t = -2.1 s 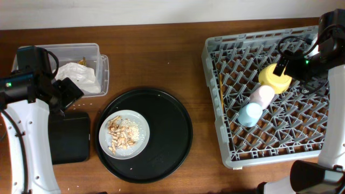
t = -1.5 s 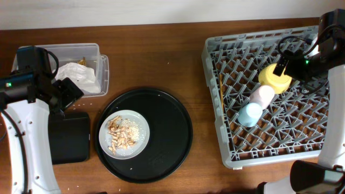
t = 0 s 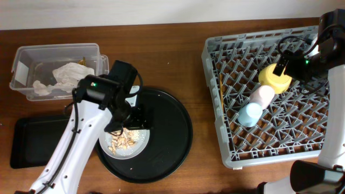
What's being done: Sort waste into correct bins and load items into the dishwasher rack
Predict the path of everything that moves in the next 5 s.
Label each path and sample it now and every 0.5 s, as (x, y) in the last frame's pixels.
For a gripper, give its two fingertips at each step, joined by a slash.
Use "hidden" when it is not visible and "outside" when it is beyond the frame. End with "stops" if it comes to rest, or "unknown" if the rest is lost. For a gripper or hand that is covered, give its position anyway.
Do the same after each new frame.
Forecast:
small grey plate: (124, 134) (124, 134) (124, 134) (124, 134) (124, 134) (124, 134) (123, 135) (121, 140) (120, 144) (113, 130) (85, 120)
pile of food scraps: (123, 134) (123, 134) (123, 134) (123, 134) (123, 134) (123, 134) (122, 135) (120, 139) (117, 143) (109, 129) (82, 120)
robot's left gripper: (125, 128)/(154, 125) (139, 135)/(157, 134) (141, 138)/(154, 138) (146, 137)/(156, 136) (147, 137)/(157, 137) (147, 137)/(154, 136) (146, 140)/(151, 140) (144, 143)/(144, 143) (145, 142)/(145, 142) (144, 130)/(144, 130) (109, 110)/(109, 110)

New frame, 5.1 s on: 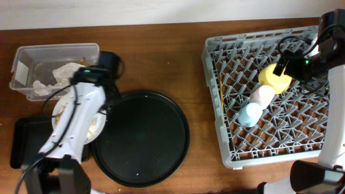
small grey plate: (79, 118) (71, 118) (62, 118) (58, 117) (59, 117) (59, 116) (61, 118) (72, 125) (104, 123) (132, 128) (147, 138)
pile of food scraps: (76, 118) (68, 125) (61, 133) (59, 139) stops
robot's left gripper: (104, 105)/(104, 105) (83, 101)/(83, 101) (65, 100)/(65, 100) (53, 103)/(53, 103) (52, 103)/(52, 103) (54, 104)/(54, 104) (57, 107)/(57, 107) (68, 113)/(68, 113) (103, 115)/(103, 115) (143, 122)/(143, 122) (161, 133)/(162, 133)

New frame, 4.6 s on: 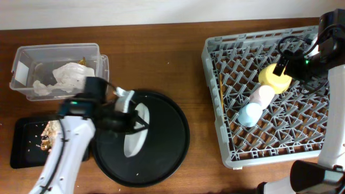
small grey plate: (137, 130) (150, 140) stops
robot's left gripper: (148, 127)/(148, 127) (161, 133)/(166, 134) (145, 130)/(155, 130) (74, 136)/(105, 122) stops
robot's right gripper: (276, 73)/(305, 87) (276, 73)/(305, 87) (276, 73)/(305, 87) (276, 73)/(305, 87) (276, 73)/(305, 87) (266, 69)/(293, 85) (208, 79)/(233, 89) (169, 91)/(197, 87) (173, 122)/(186, 120) (165, 137)/(177, 135) (171, 140)/(177, 140)

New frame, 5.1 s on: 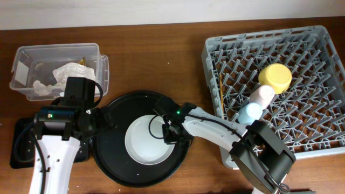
small grey plate: (150, 140) (178, 112) (207, 85) (236, 58) hidden (223, 56) stops
wooden chopsticks: (222, 97) (222, 97) (222, 97) (222, 97) (222, 97) (226, 106) stops
robot's right gripper: (173, 140)/(175, 140) (187, 111)/(187, 111) (255, 67)/(255, 67) (261, 58)/(261, 58) (231, 59)/(243, 60) (242, 55)/(272, 62) (258, 122)/(297, 126) (251, 132)/(287, 134) (241, 129)/(273, 133) (256, 131)/(287, 139) (246, 120)/(272, 123)

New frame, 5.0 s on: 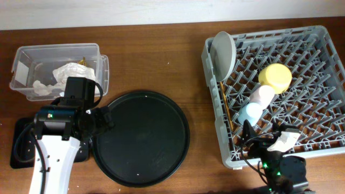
robot's left gripper: (77, 136)/(107, 122) (77, 136)/(107, 122) (77, 136)/(107, 122) (77, 136)/(107, 122) (77, 136)/(107, 122) (77, 136)/(107, 122) (77, 136)/(107, 122) (77, 136)/(107, 122) (82, 128)/(111, 114) (98, 133)/(122, 124) (98, 126)/(120, 120)
robot's right gripper: (246, 120)/(272, 123) (247, 113)/(274, 113) (246, 117)/(274, 116) (247, 117)/(277, 116) (243, 118)/(272, 115) (245, 117)/(275, 115) stops

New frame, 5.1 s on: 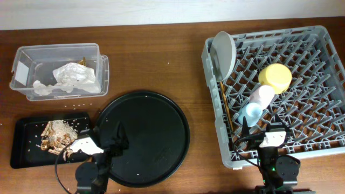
robot's left gripper: (97, 127)/(120, 121) (91, 125)/(119, 122) stops

